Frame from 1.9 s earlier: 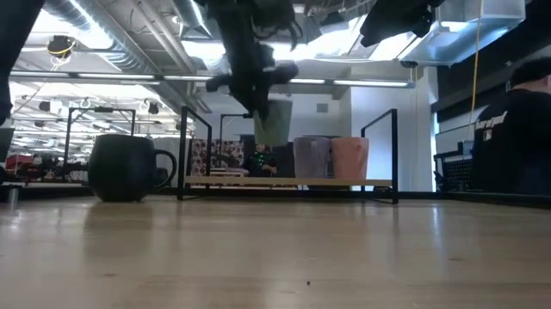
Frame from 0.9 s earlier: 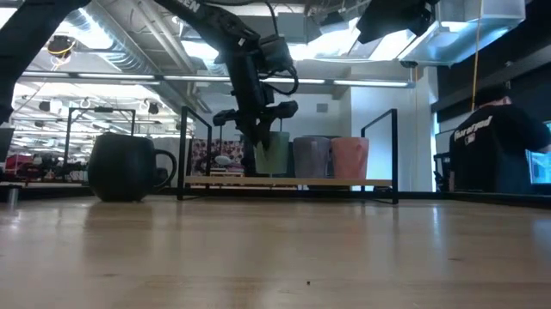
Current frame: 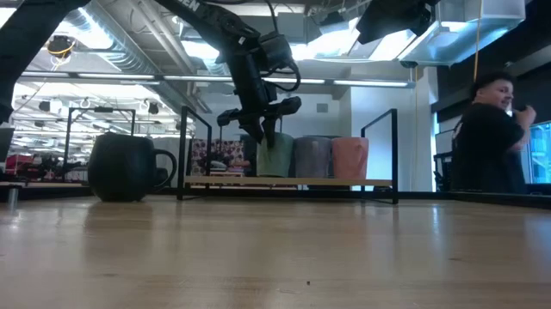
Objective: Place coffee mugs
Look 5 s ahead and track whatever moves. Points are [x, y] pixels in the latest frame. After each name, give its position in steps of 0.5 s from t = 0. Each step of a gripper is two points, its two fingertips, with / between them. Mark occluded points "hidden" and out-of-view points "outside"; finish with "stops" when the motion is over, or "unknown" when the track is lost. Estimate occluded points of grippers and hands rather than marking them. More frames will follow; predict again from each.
robot's left gripper: [266, 145]/[271, 145] [265, 146]/[270, 146] [264, 150]/[269, 149] [267, 148]/[272, 148] [258, 151]/[263, 150] [251, 152]/[262, 152] [263, 114]/[273, 114] outside outside outside outside
robot's right gripper: [359, 33]/[361, 42] [358, 32]/[360, 42] [358, 31]/[360, 41] [358, 31]/[360, 41] [359, 33]/[361, 42] [358, 33]/[360, 42] [358, 33]/[360, 42] [355, 30]/[358, 40] outside outside outside

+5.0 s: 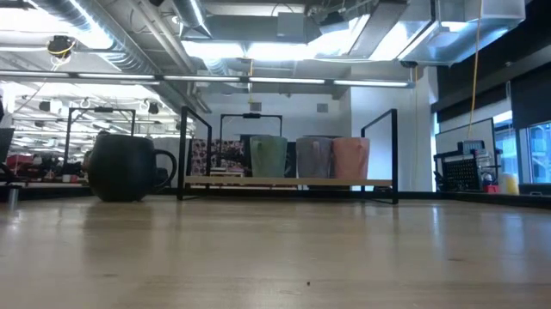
round black mug: hidden hidden hidden [541, 120] [421, 121] [353, 128] [355, 135] [356, 142] [356, 149] stops
robot's left gripper: outside outside outside [211, 1]/outside [211, 1]/outside outside outside outside outside stops
robot's right gripper: outside outside outside outside [415, 117]/[420, 118] [369, 131]/[374, 131] [363, 136]/[367, 137] [363, 146]/[368, 146] [366, 151]/[371, 151] [363, 150]/[378, 150] [354, 92]/[369, 95]

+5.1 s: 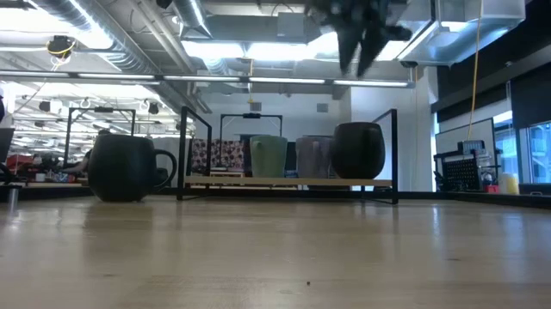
round black mug: hidden hidden hidden hidden hidden hidden hidden hidden [219, 96] [282, 130] [291, 143]
robot's left gripper: outside outside outside outside outside outside [7, 101]/[3, 99] [170, 82]/[169, 80] [255, 126]/[253, 125] [285, 145]/[285, 144] [291, 157]/[289, 156]
robot's right gripper: [345, 74]/[358, 78] outside/[346, 32] outside outside outside outside outside outside outside outside/[515, 8] outside/[514, 9]

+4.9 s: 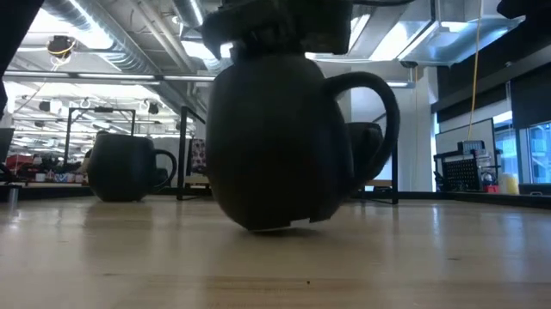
round black mug: [290, 142] [293, 148] [293, 149] [293, 149] [293, 149] [293, 149] [293, 149] [292, 149] [289, 148] [294, 137] [305, 114]
robot's left gripper: [288, 158]/[286, 157] [293, 140]/[289, 137] [318, 64]/[316, 54] outside outside outside outside outside outside outside outside
robot's right gripper: outside/[513, 9] outside/[518, 16] outside outside outside/[437, 38] [342, 12]/[360, 50] [350, 38]/[367, 72] [341, 114]/[364, 139] [347, 140]/[352, 145] [330, 123]/[337, 127] [325, 98]/[331, 101]

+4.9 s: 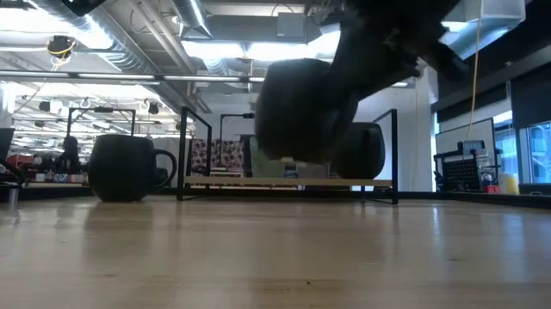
round black mug: [305, 112] [304, 123] [305, 139] [306, 144] [306, 147] stops
robot's left gripper: outside outside outside outside outside outside outside outside [100, 24]/[88, 10] [127, 73]/[127, 69] [127, 117]/[129, 114]
robot's right gripper: [324, 100]/[330, 103] [311, 112]/[316, 113] [307, 130]/[312, 131] [306, 139]/[311, 140] [300, 133]/[317, 135] [299, 126]/[320, 129] [302, 108]/[322, 110] [279, 69]/[298, 73] outside/[280, 25] [266, 5]/[292, 33] [265, 7]/[291, 35]

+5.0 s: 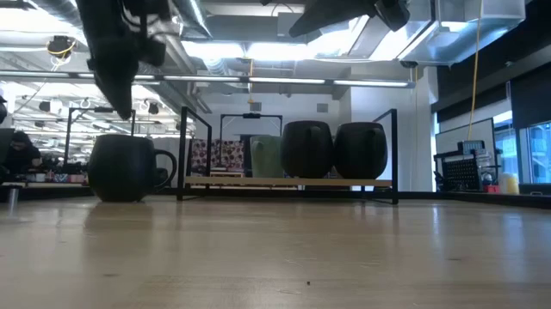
round black mug: [127, 167] [127, 167] [115, 167] [106, 159] [99, 146] [113, 115] [152, 76] [162, 79] [176, 89] [189, 95] [220, 97]
robot's left gripper: [127, 117]/[129, 114] [125, 148]/[127, 145] [116, 162]/[116, 162] [107, 154]/[107, 154] [74, 135]/[72, 134] [72, 101]/[70, 99] [104, 68]/[100, 66] [114, 68]/[111, 67] [142, 73]/[125, 69] [125, 58]/[106, 53] [114, 5]/outside
robot's right gripper: [265, 7]/[291, 35] [270, 13]/[296, 39] [270, 13]/[296, 39] [268, 12]/[294, 39] [266, 9]/[293, 39] outside/[251, 40] [190, 8]/[223, 41] [207, 41]/[213, 46] [212, 48]/[218, 53] [217, 52]/[223, 56] [237, 60]/[243, 63]

